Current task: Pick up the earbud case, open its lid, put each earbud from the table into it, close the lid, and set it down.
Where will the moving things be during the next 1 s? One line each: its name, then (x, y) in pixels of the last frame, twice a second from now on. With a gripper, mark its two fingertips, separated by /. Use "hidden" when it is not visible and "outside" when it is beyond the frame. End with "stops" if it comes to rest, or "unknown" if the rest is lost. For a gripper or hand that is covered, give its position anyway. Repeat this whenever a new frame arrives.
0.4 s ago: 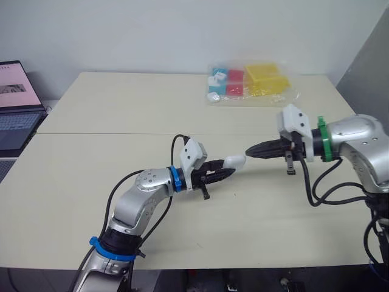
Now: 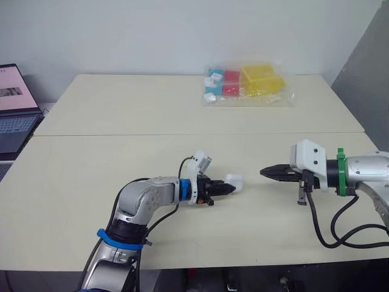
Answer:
white earbud case: (234, 183) (227, 185) (219, 184)
left gripper: (236, 189)/(233, 184) (232, 191)/(229, 186) (206, 203)/(193, 188)

